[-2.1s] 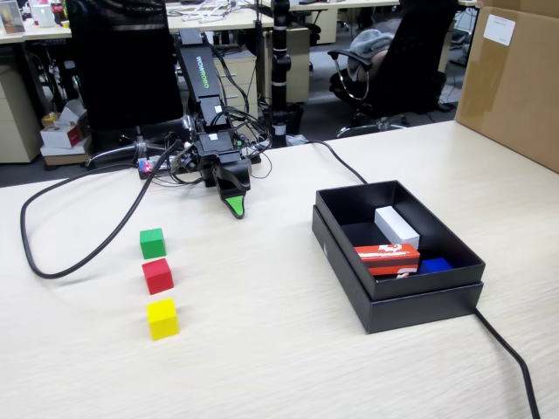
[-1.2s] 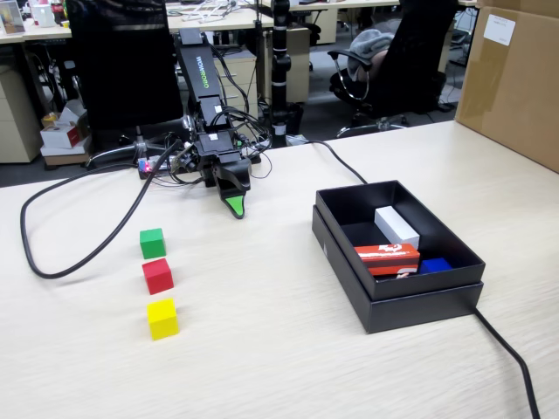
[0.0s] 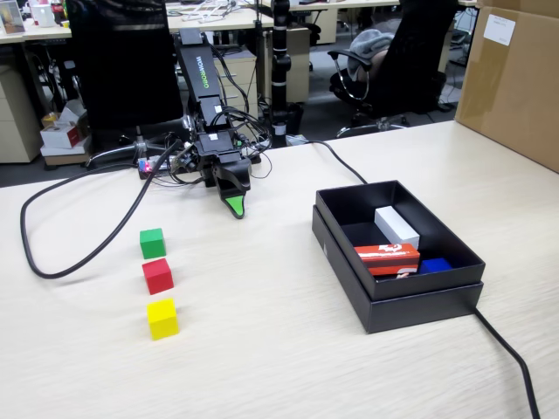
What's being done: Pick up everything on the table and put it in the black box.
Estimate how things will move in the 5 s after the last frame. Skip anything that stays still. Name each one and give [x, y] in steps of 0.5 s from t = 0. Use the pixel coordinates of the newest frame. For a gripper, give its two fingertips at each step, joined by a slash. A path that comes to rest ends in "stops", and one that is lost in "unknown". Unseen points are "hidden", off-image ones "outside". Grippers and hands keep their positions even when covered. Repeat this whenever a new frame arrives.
green cube: [153, 244] [153, 244] [153, 244] [153, 244] [153, 244] [153, 244] [153, 244] [229, 194] [306, 144] [351, 166] [357, 176]
black robot gripper: [243, 192]/[239, 217] [224, 188]/[222, 198] [204, 184]/[205, 178] [166, 211]/[173, 196] [137, 235]/[148, 212] [143, 247]/[151, 226] [148, 260]/[155, 239] [231, 208]/[229, 196] [314, 155]/[303, 152] [360, 177]/[346, 173] [365, 188]/[352, 182]

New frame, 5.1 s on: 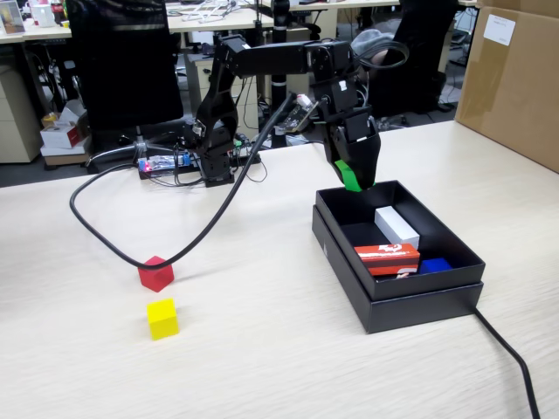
green cube: [357, 177] [347, 238] stops
red cube: [155, 274] [153, 273] [153, 273] [153, 273] [153, 273] [153, 273] [155, 271] [159, 266] [205, 230] [322, 163] [369, 198]
black robot gripper: [365, 189]/[352, 182] [367, 192]/[348, 187] [347, 146]/[329, 153] [217, 200]/[221, 190] [169, 238]/[183, 221] [147, 265]/[169, 246] [138, 281]/[161, 260] [148, 282]/[162, 260] [201, 246]/[206, 229] [329, 176]/[317, 169] [373, 208]/[361, 199]

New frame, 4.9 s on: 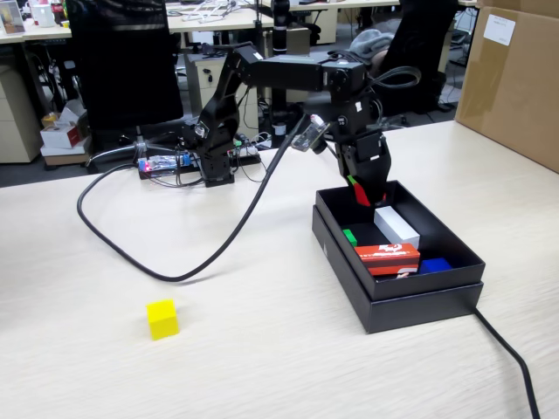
red cube: [369, 191] [365, 228] [364, 235] stops
yellow cube: [162, 319] [162, 319] [162, 319] [162, 319] [162, 319] [162, 317] [163, 308] [180, 283] [260, 236] [341, 189] [351, 199]
black robot gripper: [375, 203]/[363, 196] [366, 225]/[352, 214] [365, 181]/[340, 183] [282, 227]/[271, 221] [179, 299]/[187, 279] [148, 332]/[161, 303] [167, 325]/[168, 302] [188, 301]/[186, 280] [273, 250]/[265, 235] [357, 198]/[344, 190] [368, 205]/[351, 195]

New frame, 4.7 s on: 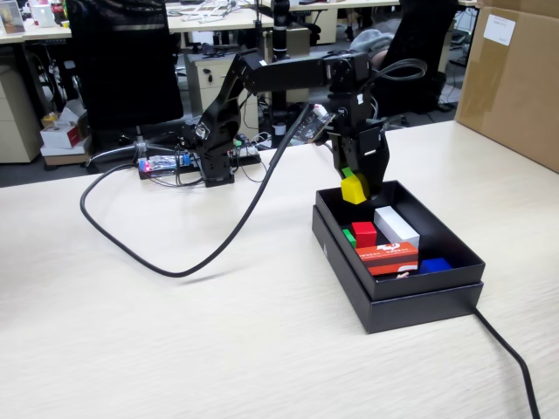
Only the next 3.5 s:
yellow cube: [355, 189] [348, 206] [340, 221] [335, 223] stops
black robot gripper: [371, 197]/[357, 189] [365, 210]/[348, 200] [341, 218]/[323, 206] [245, 221]/[241, 211] [237, 226]/[237, 230] [239, 207]/[240, 226] [239, 197]/[240, 223] [238, 196]/[238, 223]

